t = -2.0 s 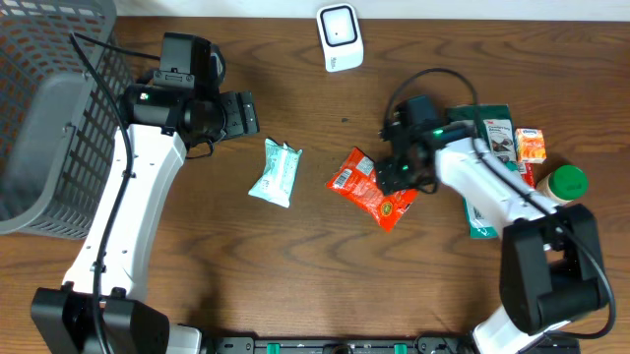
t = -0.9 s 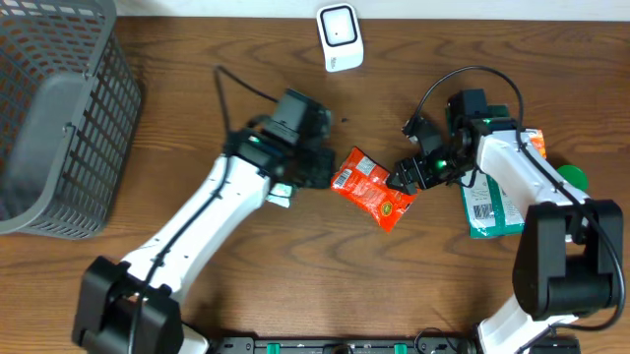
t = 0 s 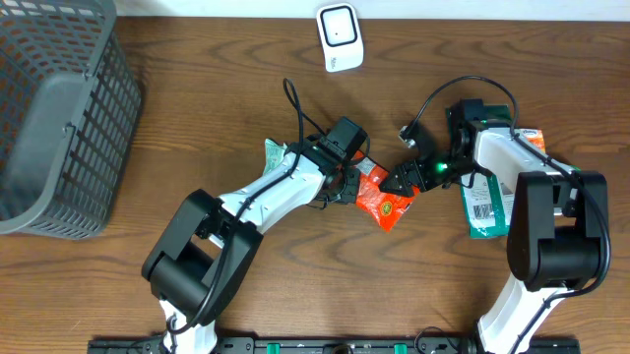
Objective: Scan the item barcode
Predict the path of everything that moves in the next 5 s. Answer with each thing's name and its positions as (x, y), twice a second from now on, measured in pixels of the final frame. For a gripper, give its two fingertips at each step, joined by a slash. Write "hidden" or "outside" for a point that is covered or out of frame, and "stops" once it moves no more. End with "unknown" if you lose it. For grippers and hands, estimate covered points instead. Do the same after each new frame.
red snack packet: (372, 189) (376, 191) (375, 192) (375, 192) (375, 193) (373, 195) (372, 197) (371, 199) (370, 200) (367, 200) (363, 200)
robot's left gripper: (339, 191)/(345, 192) (337, 191)/(343, 192) (334, 194)/(338, 195) (342, 174)/(347, 175) (338, 185)/(343, 186) (338, 185)/(343, 186) (339, 186)/(343, 186) (341, 187)/(345, 188) (331, 185)/(341, 187) (242, 134)/(275, 129) (176, 141)/(219, 124)
robot's right gripper: (381, 187)/(401, 180) (381, 190)/(397, 184) (376, 189)/(391, 185) (376, 189)/(391, 185) (377, 190)/(391, 188) (375, 199)/(383, 197) (374, 197)/(381, 195) (366, 199)/(371, 197) (367, 198)/(369, 197) (382, 185)/(385, 184) (360, 205)/(363, 201)

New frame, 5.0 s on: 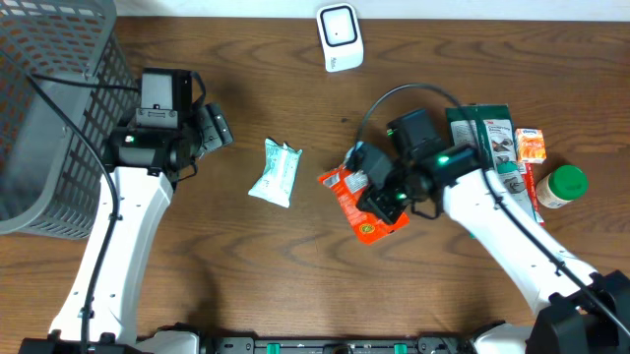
red snack packet: (363, 200) (381, 150) (387, 72) hidden (352, 22) (348, 30) (348, 31) hidden hidden hidden (446, 160)
robot's right gripper: (360, 205)/(363, 201) (378, 152)/(381, 147) (378, 71)/(383, 66) (362, 33)/(365, 28) (353, 29)/(354, 25) (352, 38)/(352, 33) (352, 39)/(351, 35) (356, 51)/(357, 47) (425, 97)/(430, 95) (436, 141)/(440, 141) (441, 158)/(451, 157)

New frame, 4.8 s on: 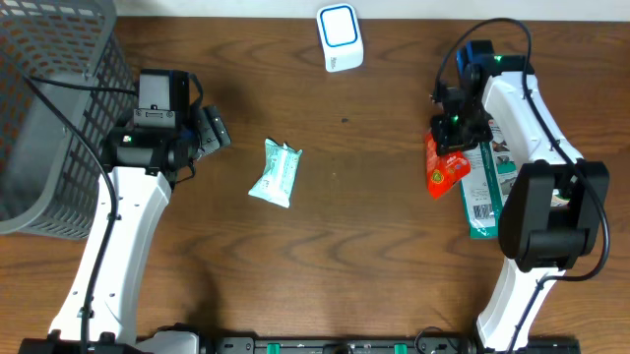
robot's left gripper: (173, 144)/(216, 127) (173, 144)/(216, 127) (173, 144)/(216, 127) (173, 144)/(216, 127) (173, 144)/(216, 127) (173, 144)/(216, 127) (189, 143)/(213, 133) (260, 163)/(262, 163) (271, 168)/(272, 167) stops
robot's right gripper: (441, 152)/(445, 151) (452, 167)/(485, 160) (414, 144)/(449, 143) (415, 159)/(418, 159) (415, 157)/(429, 158) (365, 154)/(386, 154) (338, 162)/(360, 159) (347, 163)/(369, 160) stops

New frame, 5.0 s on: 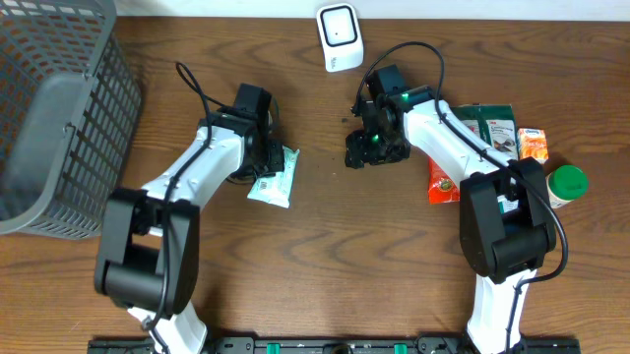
mint green wipes packet: (275, 174) (275, 174) (286, 176) (329, 175) (330, 174) (331, 173) (330, 174) (330, 173) (330, 173) (342, 178) (354, 183)
robot's left gripper: (269, 170)/(272, 169) (250, 156)/(255, 155) (268, 176)/(273, 175) (313, 186)/(319, 186) (305, 192)/(311, 193) (320, 162)/(326, 163) (316, 183)/(322, 183) (309, 145)/(316, 145) (280, 152)/(288, 152) (313, 197)/(321, 197) (310, 178)/(317, 178)
robot's right gripper: (348, 163)/(371, 160) (345, 164)/(371, 160) (345, 166)/(373, 164) (368, 163)/(396, 165) (373, 163)/(401, 165) (373, 163)/(401, 164) (372, 163)/(401, 164) (372, 163)/(401, 164) (372, 163)/(401, 164) (380, 167)/(411, 169) (399, 163)/(433, 169)

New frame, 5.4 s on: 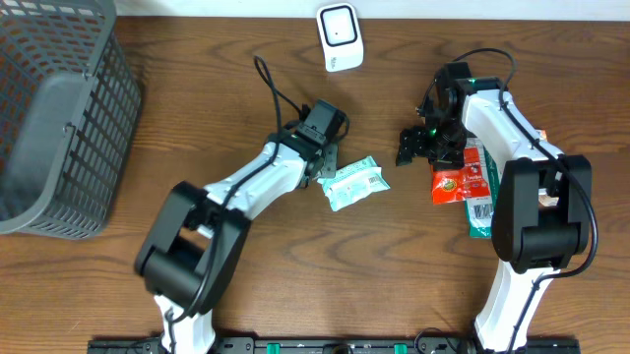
robot's left gripper: (312, 159)/(319, 160) (335, 194)/(340, 195) (336, 204)/(341, 205) (327, 188)/(333, 188) (328, 188)/(334, 188) (332, 188)/(337, 189) (331, 188)/(337, 189) (331, 188)/(336, 189) (317, 179)/(323, 179) (328, 174)/(333, 174) (325, 183)/(330, 183)
robot's right gripper: (398, 163)/(432, 169) (397, 163)/(428, 168) (385, 166)/(412, 169) (369, 183)/(393, 184) (359, 192)/(372, 193) (359, 191)/(369, 191) (360, 190)/(366, 191) (355, 194)/(358, 194) (356, 198)/(359, 198) (355, 196)/(365, 198) (354, 191)/(364, 194)

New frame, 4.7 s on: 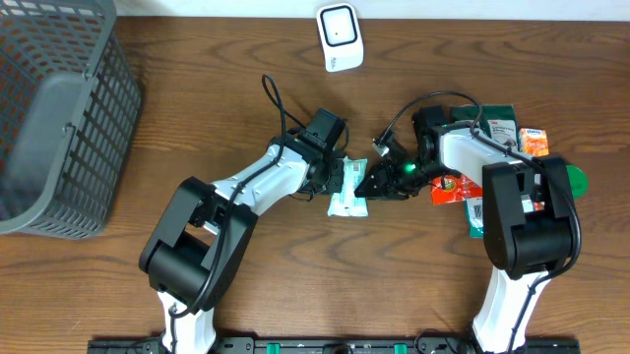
mint green wipes packet: (348, 187) (348, 187) (348, 187) (347, 186) (349, 185) (362, 180) (369, 180) (359, 192) (348, 204) (345, 206) (342, 205)
robot's left gripper: (326, 184)/(331, 184) (321, 178)/(327, 179) (335, 173)/(339, 173) (335, 179)/(340, 179) (335, 177)/(339, 178) (334, 175)/(340, 175) (293, 134)/(314, 134) (267, 155)/(295, 153) (289, 171)/(315, 175) (320, 175)/(338, 180) (338, 166)/(347, 172)
robot's right gripper: (356, 194)/(366, 196) (353, 189)/(363, 193) (353, 189)/(363, 194) (352, 195)/(361, 200) (346, 196)/(351, 199) (355, 198)/(355, 198) (386, 189)/(386, 189) (373, 206)/(373, 206) (356, 216)/(356, 216) (356, 216)/(356, 216) (353, 220)/(353, 220)

